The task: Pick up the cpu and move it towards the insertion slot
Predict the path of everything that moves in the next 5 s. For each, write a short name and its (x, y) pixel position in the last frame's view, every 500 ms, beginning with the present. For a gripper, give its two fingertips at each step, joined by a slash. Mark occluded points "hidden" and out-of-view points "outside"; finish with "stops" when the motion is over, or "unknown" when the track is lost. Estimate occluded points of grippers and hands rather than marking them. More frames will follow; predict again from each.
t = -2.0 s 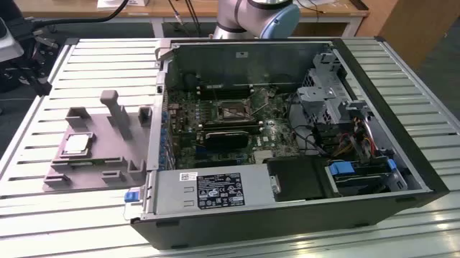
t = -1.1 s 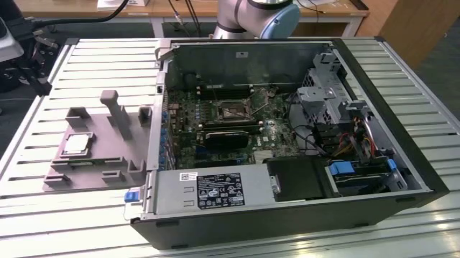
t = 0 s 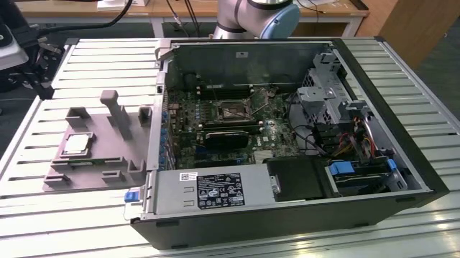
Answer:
gripper: (52, 95)/(52, 95) (54, 99)/(54, 99) (56, 103)/(56, 103) (58, 108)/(57, 108) (59, 113)/(59, 113) (61, 117)/(60, 117) (63, 120)/(62, 120) (65, 124)/(64, 124) (67, 127)/(67, 127) (69, 130)/(69, 130) (70, 132)/(70, 132)

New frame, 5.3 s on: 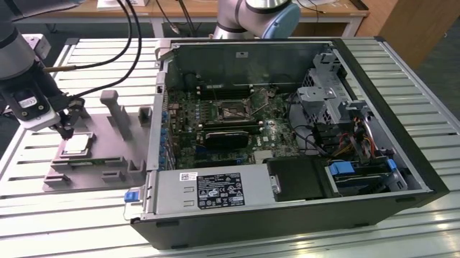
gripper: (71, 134)/(71, 134) (72, 135)/(72, 135) (73, 137)/(73, 137) (75, 138)/(75, 138) (75, 139)/(75, 139) (76, 141)/(76, 141) (76, 142)/(76, 142) (76, 142)/(76, 142) (79, 142)/(74, 142) (83, 142)/(70, 143) (87, 141)/(65, 142)

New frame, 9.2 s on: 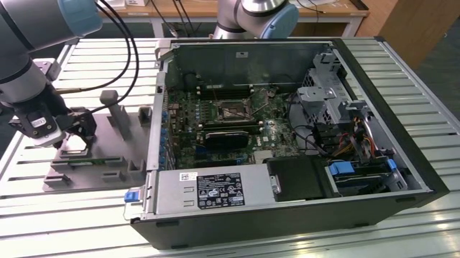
silver CPU chip: (76, 144) (76, 144) (76, 144) (76, 144) (76, 144) (76, 144) (76, 144) (74, 141) (72, 138) (70, 135) (67, 132)
gripper: (91, 142)/(64, 144) (92, 143)/(64, 145) (92, 143)/(65, 145) (92, 143)/(65, 145) (92, 143)/(65, 145) (89, 144)/(69, 145) (89, 144)/(69, 145) (88, 143)/(68, 144) (86, 140)/(66, 141) (83, 136)/(62, 137) (81, 132)/(59, 134)

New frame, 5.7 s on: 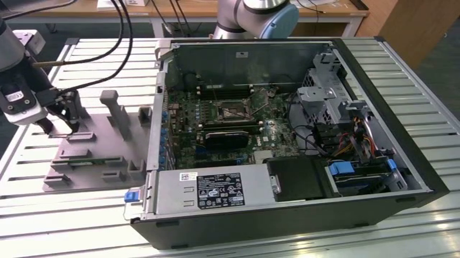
silver CPU chip: (63, 127) (60, 124) (57, 120) (54, 117) (52, 113) (49, 109) (45, 105) (40, 99) (35, 92) (30, 85) (25, 78)
gripper: (77, 128)/(55, 129) (75, 125)/(53, 126) (73, 122)/(50, 123) (70, 119)/(47, 120) (68, 115)/(44, 116) (66, 112)/(42, 113) (63, 107)/(38, 109) (58, 101)/(33, 102) (54, 94)/(28, 96) (49, 88)/(23, 89) (45, 81)/(17, 82)

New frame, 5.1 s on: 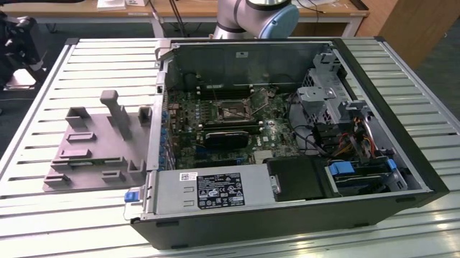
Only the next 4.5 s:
silver CPU chip: (24, 77) (22, 74) (20, 71) (18, 68) (26, 67) (36, 66) (48, 66) (61, 65) (75, 65) (88, 65)
gripper: (44, 80)/(16, 81) (40, 73)/(12, 75) (37, 70)/(9, 71) (38, 69)/(10, 71) (44, 69)/(16, 71) (54, 69)/(26, 71) (67, 69)/(39, 70) (80, 68)/(53, 70) (93, 68)/(65, 70) (106, 68)/(79, 69)

